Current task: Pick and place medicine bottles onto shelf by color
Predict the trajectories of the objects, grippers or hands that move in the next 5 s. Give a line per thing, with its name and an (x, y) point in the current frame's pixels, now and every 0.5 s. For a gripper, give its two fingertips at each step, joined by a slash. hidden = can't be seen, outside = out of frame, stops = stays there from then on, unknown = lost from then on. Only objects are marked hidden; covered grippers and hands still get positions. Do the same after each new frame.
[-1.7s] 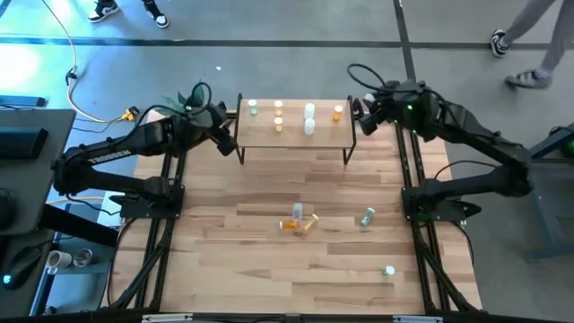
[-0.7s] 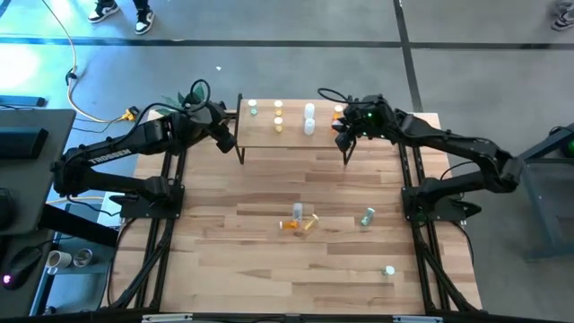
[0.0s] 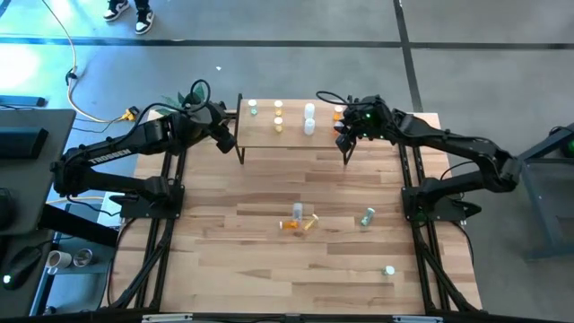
robot's left gripper: (224, 109)/(231, 117) (224, 109)/(231, 117) (224, 109)/(231, 117) (224, 109)/(231, 117) (224, 109)/(230, 117) (229, 113)/(234, 122) (235, 120)/(239, 129) stops
robot's right gripper: (335, 127)/(338, 123) (333, 128)/(337, 123) (333, 129)/(339, 122) (333, 124)/(339, 118) (333, 128)/(339, 122) (330, 163)/(336, 161) (344, 203)/(353, 203) (355, 231)/(363, 228) (363, 222)/(373, 224) (361, 216)/(370, 219) (364, 214)/(373, 218)

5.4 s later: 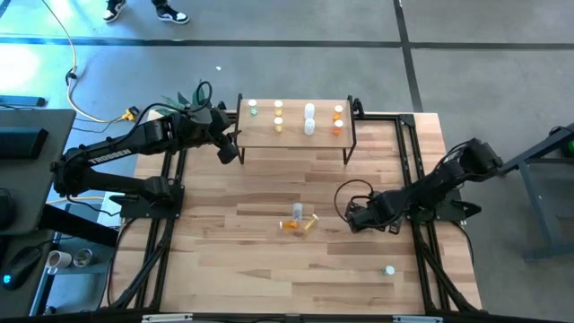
green medicine bottle with white cap: hidden hidden (322, 204) (307, 198) (291, 192) (285, 192) (281, 196) (278, 208) (277, 214) stops
robot's left gripper: (236, 122)/(241, 131) (236, 122)/(240, 131) (242, 134)/(244, 143) (244, 140)/(247, 151) (248, 160)/(248, 171) (249, 169)/(250, 179) (250, 185)/(250, 194) (261, 197)/(261, 207) (270, 202)/(272, 212) (277, 208)/(277, 218) (276, 212)/(276, 218)
robot's right gripper: (361, 221)/(370, 224) (361, 222)/(365, 223) (327, 217)/(331, 217) (303, 205)/(306, 203) (289, 202)/(291, 200) (285, 202)/(286, 200) (282, 206)/(282, 203) (280, 220)/(281, 216) stops

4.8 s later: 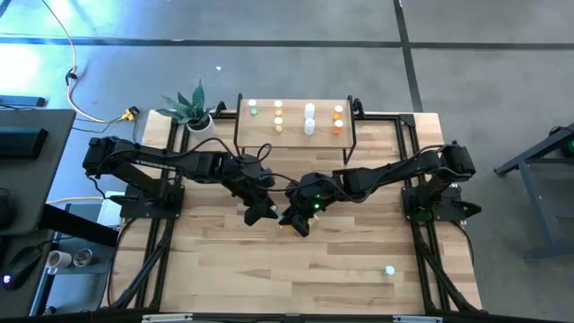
green medicine bottle with white cap: (277, 214) (277, 214) (275, 208) (273, 202) (267, 192) hidden (235, 106) hidden hidden hidden hidden
robot's left gripper: (276, 211)/(277, 218) (276, 213)/(276, 218) (276, 212)/(276, 217) (272, 201)/(273, 205) (264, 191)/(266, 196) (243, 148)/(245, 154) (232, 113)/(236, 118) (244, 115)/(248, 120) (249, 122)/(253, 127) stops
robot's right gripper: (280, 222)/(281, 219) (280, 222)/(280, 218) (279, 221)/(281, 214) (284, 208)/(287, 200) (284, 188)/(288, 181) (285, 171)/(290, 164) (283, 149)/(287, 144) (287, 134)/(291, 129) (298, 116)/(303, 110) (301, 123)/(305, 117) (301, 124)/(306, 118)

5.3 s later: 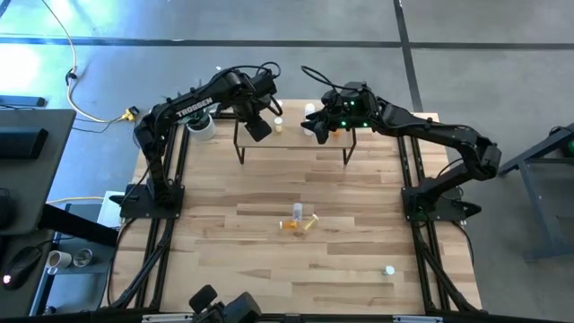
robot's left gripper: (249, 122)/(253, 127) (250, 120)/(255, 127) (251, 117)/(256, 123) (251, 101)/(256, 108) (246, 109)/(250, 117) (255, 138)/(258, 147) (263, 148)/(265, 157) (259, 151)/(261, 159) stops
robot's right gripper: (301, 124)/(306, 118) (301, 124)/(306, 118) (301, 124)/(306, 118) (299, 130)/(303, 124) (297, 155)/(301, 150) (311, 185)/(318, 181) (321, 191)/(330, 189) (309, 194)/(319, 191) (296, 203)/(307, 201) (292, 207)/(303, 205) (292, 206)/(302, 205)

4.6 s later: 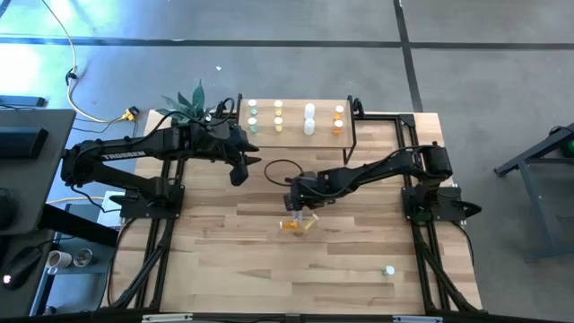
translucent white medicine bottle: (298, 212) (298, 212) (298, 210) (298, 209) hidden (273, 151) (271, 149) (269, 146) (268, 145) (267, 146) (267, 151)
robot's left gripper: (258, 151)/(261, 159) (258, 151)/(260, 159) (256, 152)/(258, 160) (252, 154)/(254, 162) (250, 149)/(253, 159) (256, 159)/(259, 170) (270, 157)/(270, 168) (276, 147)/(277, 159) (279, 149)/(280, 160) (279, 151)/(280, 158) (274, 154)/(276, 163)
robot's right gripper: (293, 206)/(304, 204) (291, 208)/(302, 207) (294, 210)/(301, 209) (290, 201)/(296, 200) (281, 177)/(285, 174) (270, 159)/(273, 154) (269, 151)/(270, 143) (270, 150)/(270, 143) (266, 151)/(267, 143) (267, 151)/(267, 143) (269, 152)/(270, 139)

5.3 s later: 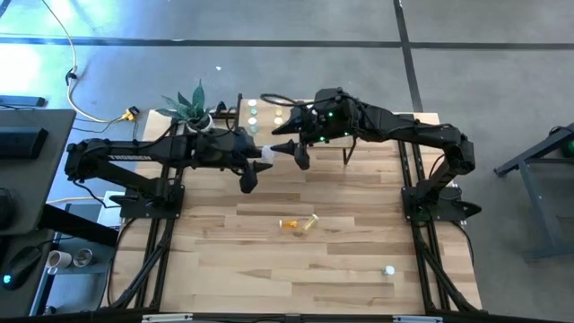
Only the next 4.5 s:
translucent white medicine bottle: (267, 154) (277, 159) (281, 160) (281, 160) (292, 149) (314, 123) (312, 137) stops
robot's left gripper: (269, 156)/(271, 165) (277, 163)/(279, 171) (280, 162)/(283, 170) (281, 161)/(284, 170) (279, 159)/(284, 172) (278, 155)/(282, 168) stops
robot's right gripper: (271, 149)/(272, 135) (277, 163)/(278, 149) (279, 163)/(280, 152) (280, 162)/(280, 155) (291, 151)/(292, 143) (313, 124)/(315, 117) (307, 142)/(310, 135) stops

